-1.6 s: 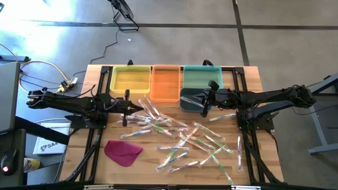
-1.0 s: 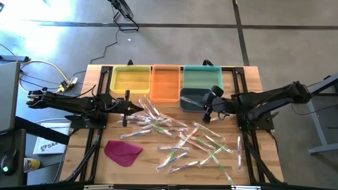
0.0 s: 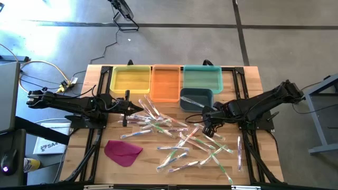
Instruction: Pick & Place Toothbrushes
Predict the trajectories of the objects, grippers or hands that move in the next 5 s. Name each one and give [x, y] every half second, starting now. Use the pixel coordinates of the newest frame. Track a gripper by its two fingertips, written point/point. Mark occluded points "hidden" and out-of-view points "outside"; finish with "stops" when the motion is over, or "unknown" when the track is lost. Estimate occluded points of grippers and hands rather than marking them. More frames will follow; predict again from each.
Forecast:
wrapped white and green toothbrush: [209, 130] [209, 130] [209, 130] [209, 130] [209, 130] [209, 130] [210, 130] [209, 129] [207, 124] [199, 114] [191, 103]
robot's left gripper: [144, 110]/[144, 110] [144, 110]/[144, 110] [144, 110]/[144, 110] [144, 110]/[144, 110] [144, 110]/[144, 110] [144, 110]/[144, 110] [144, 110]/[144, 110] [144, 110]/[144, 110] [144, 109]/[144, 109] [144, 106]/[144, 106] [143, 97]/[144, 98]
robot's right gripper: [206, 122]/[206, 122] [210, 123]/[212, 120] [209, 128]/[212, 124] [207, 131]/[209, 127] [207, 132]/[210, 128] [208, 132]/[210, 128] [209, 131]/[210, 130] [209, 132]/[209, 132] [206, 125]/[206, 125] [196, 114]/[197, 114] [190, 99]/[190, 99]

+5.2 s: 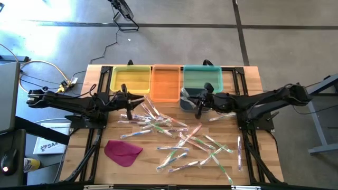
wrapped white and green toothbrush: [188, 98] [180, 98] [176, 99] [176, 100] [176, 101] [176, 101] [176, 102] [176, 102] [176, 102] [175, 100] [170, 89]
robot's left gripper: [144, 97]/[145, 100] [147, 95]/[149, 100] [154, 98]/[154, 104] [160, 96]/[160, 102] [169, 98]/[168, 103] [177, 98]/[176, 104] [179, 99]/[179, 102] [179, 100]/[179, 101] [179, 101]/[179, 101] [179, 100]/[179, 101] [173, 84]/[173, 85]
robot's right gripper: [187, 97]/[187, 97] [176, 98]/[177, 98] [175, 98]/[175, 98] [175, 101]/[175, 101] [175, 101]/[175, 101] [175, 102]/[175, 102] [175, 103]/[175, 102] [175, 103]/[175, 102] [174, 105]/[175, 103] [176, 108]/[177, 100] [185, 111]/[186, 103]

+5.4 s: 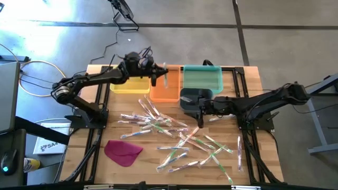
wrapped white and green toothbrush: [165, 75] [164, 78] [162, 79] [160, 80] [159, 81] [159, 82] [161, 86] stops
robot's left gripper: [168, 70]/[168, 71] [165, 71]/[165, 72] [165, 75]/[165, 76] [164, 78]/[165, 78] [162, 78]/[162, 78] [161, 77]/[163, 79] [161, 77]/[163, 78] [162, 78]/[163, 78] [167, 79]/[167, 79] [164, 86]/[164, 86] [158, 98]/[158, 98]

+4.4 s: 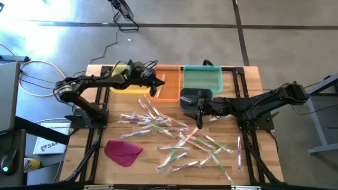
robot's left gripper: [165, 84]/[165, 84] [159, 96]/[159, 96] [152, 102]/[152, 102] [148, 107]/[148, 107] stops
robot's right gripper: [184, 114]/[185, 106] [184, 114]/[185, 106] [184, 114]/[185, 106] [184, 114]/[185, 106] [184, 116]/[185, 107] [189, 118]/[190, 109] [190, 129]/[190, 121] [192, 135]/[192, 127] [195, 135]/[195, 127] stops

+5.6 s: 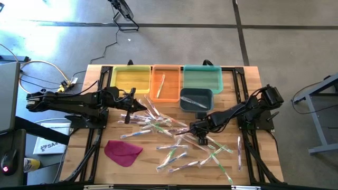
wrapped pink toothbrush: [183, 134] [182, 130] [185, 122] [191, 107] [194, 94] [195, 80] [197, 72] [198, 75] [199, 78] [201, 78] [203, 78]
robot's right gripper: [195, 133]/[195, 131] [196, 132]/[196, 132] [194, 127]/[194, 126] [196, 109]/[196, 108] [196, 96]/[196, 95] [198, 83]/[198, 83] [201, 77]/[201, 77] [205, 81]/[205, 81] [205, 86]/[206, 86] [209, 83]/[210, 82] [209, 83]/[209, 83]

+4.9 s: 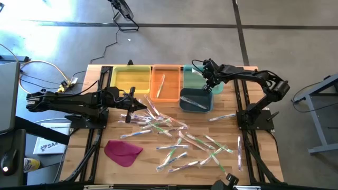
wrapped pink toothbrush: [204, 76] [202, 83] stops
robot's right gripper: [209, 83]/[209, 83] [208, 84]/[210, 82] [211, 79]/[211, 79] [209, 86]/[209, 86] [215, 103]/[215, 103] [220, 114]/[220, 114] [224, 118]/[224, 118] [226, 114]/[226, 114] [227, 117]/[229, 113] [225, 114]/[228, 107] [222, 116]/[225, 109]

